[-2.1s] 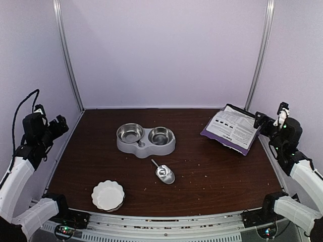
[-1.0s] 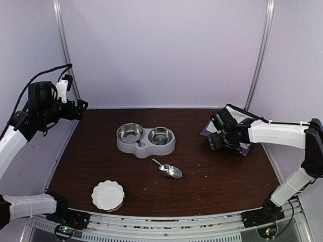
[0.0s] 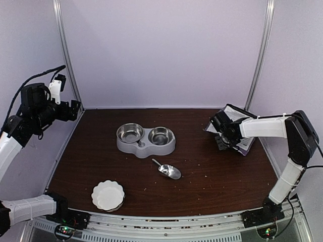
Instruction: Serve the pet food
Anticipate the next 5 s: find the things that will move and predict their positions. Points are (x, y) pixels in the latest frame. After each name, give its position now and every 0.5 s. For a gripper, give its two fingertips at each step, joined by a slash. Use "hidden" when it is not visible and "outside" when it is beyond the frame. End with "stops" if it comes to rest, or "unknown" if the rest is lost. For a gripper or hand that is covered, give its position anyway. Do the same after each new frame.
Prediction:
purple pet food bag: (233, 129) (227, 128) (221, 127) (218, 131) (224, 135) (225, 136) (226, 136) (220, 136) (211, 137) (208, 137) (208, 137)
robot's left gripper: (60, 100)/(80, 104) (57, 99)/(78, 103) (57, 99)/(78, 103) (58, 99)/(79, 103) (61, 100)/(81, 104) (62, 101)/(82, 105) (63, 101)/(83, 105) (63, 101)/(82, 105) (62, 100)/(82, 104) (63, 102)/(83, 105) (68, 95)/(87, 96)
robot's right gripper: (227, 143)/(228, 142) (225, 138)/(226, 138) (227, 117)/(228, 117) (233, 114)/(233, 114) (227, 117)/(227, 117) (224, 114)/(232, 115) (236, 117)/(237, 117) (227, 110)/(227, 110) (217, 115)/(217, 115) (213, 114)/(218, 117) (225, 97)/(238, 101)

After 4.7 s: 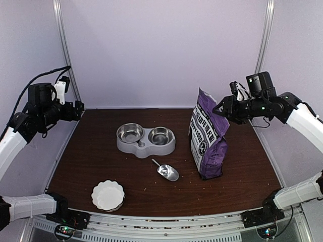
robot's left gripper: (63, 103)/(83, 105) (72, 91)/(90, 92) (73, 96)/(91, 97) (74, 96)/(92, 98) stops
robot's right gripper: (213, 111)/(222, 115) (227, 93)/(238, 96) (219, 100)/(226, 101) (216, 100)/(221, 100) (216, 100)/(220, 101) (214, 102)/(218, 102) (214, 102)/(220, 103) (217, 100)/(221, 101) (217, 102)/(221, 102) (217, 103)/(221, 103) (216, 105)/(220, 105)

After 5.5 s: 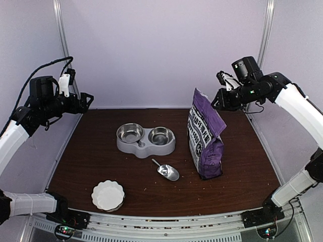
purple pet food bag: (205, 137) (204, 137) (200, 138) (195, 145) (187, 154) (182, 158) (180, 159) (180, 159) (180, 159) (181, 158) (184, 157)
robot's left gripper: (75, 96)/(93, 98) (75, 96)/(93, 98) (76, 96)/(94, 98) (91, 99)/(108, 101) (120, 117)/(134, 117) (124, 135)/(136, 132) (132, 150)/(142, 148) (137, 154)/(146, 152) (141, 152)/(147, 151) (144, 151)/(149, 149) (150, 148)/(153, 147)
robot's right gripper: (212, 106)/(216, 107) (206, 106)/(209, 107) (202, 109)/(202, 109) (187, 120)/(187, 120) (163, 140)/(163, 140) (151, 151)/(151, 151) (149, 153)/(149, 152) (149, 152)/(149, 152) (150, 151)/(150, 151) (150, 151)/(151, 151) (152, 150)/(153, 150)

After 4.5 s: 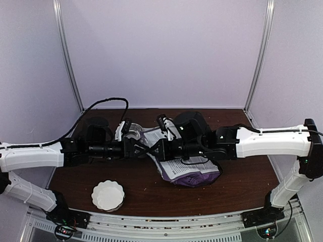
purple pet food bag: (181, 158) (184, 157) (187, 156) (189, 155) (189, 155) (189, 155) (189, 154) (189, 154) (190, 153) (188, 151) (187, 149)
robot's left gripper: (144, 151)/(149, 149) (150, 148)/(152, 147) (156, 146)/(156, 146) (158, 144)/(158, 144) (158, 144)/(159, 144) (158, 144)/(158, 144) (158, 142)/(159, 142) (158, 143)/(158, 143) (156, 144)/(156, 144) (150, 141)/(150, 141) (156, 133)/(156, 133)
robot's right gripper: (150, 151)/(150, 151) (152, 150)/(152, 150) (157, 149)/(157, 149) (163, 146)/(165, 146) (160, 147)/(164, 146) (161, 146)/(161, 145) (163, 144)/(163, 144) (165, 142)/(166, 142) (170, 138)/(171, 138) (192, 123)/(192, 123) (187, 121)/(194, 118)

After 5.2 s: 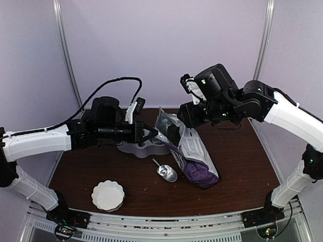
purple pet food bag: (187, 149) (187, 149) (218, 132) (221, 132) (216, 136) (210, 141) stops
robot's left gripper: (157, 133)/(157, 133) (157, 133)/(157, 133) (154, 126)/(163, 127) (146, 134)/(157, 139) (142, 134)/(153, 143) (143, 144)/(154, 152) (133, 135)/(146, 139) (97, 102)/(111, 102) (93, 112)/(108, 116) stops
robot's right gripper: (179, 116)/(190, 112) (181, 121)/(183, 119) (232, 100)/(233, 100) (226, 119)/(226, 119) (217, 113)/(217, 113) (216, 108)/(220, 108) (221, 94)/(235, 94) (157, 153)/(171, 146) (163, 175)/(174, 169) (172, 173)/(180, 170) (173, 173)/(174, 173)

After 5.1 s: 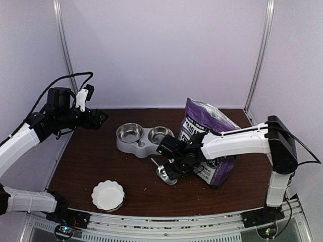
metal scoop: (166, 173) (165, 152) (170, 151) (168, 149) (166, 147) (165, 148) (165, 147) (165, 146) (152, 136) (134, 123) (123, 115)
robot's left gripper: (92, 112)/(108, 116) (100, 113)/(112, 117) (132, 130)/(135, 132) (143, 138)/(144, 139) (147, 142)/(148, 142) (148, 143)/(149, 142) (148, 142)/(149, 142) (149, 142)/(150, 142) (126, 117)/(127, 117) (110, 113)/(111, 113) (110, 116)/(110, 117)
robot's right gripper: (173, 173)/(174, 173) (175, 149)/(176, 148) (180, 146)/(180, 146) (178, 144)/(178, 144) (175, 142)/(176, 142) (174, 143)/(174, 142) (174, 142)/(174, 141) (173, 146)/(175, 140) (197, 113)/(210, 101) (215, 111)/(227, 106) (219, 110)/(220, 110)

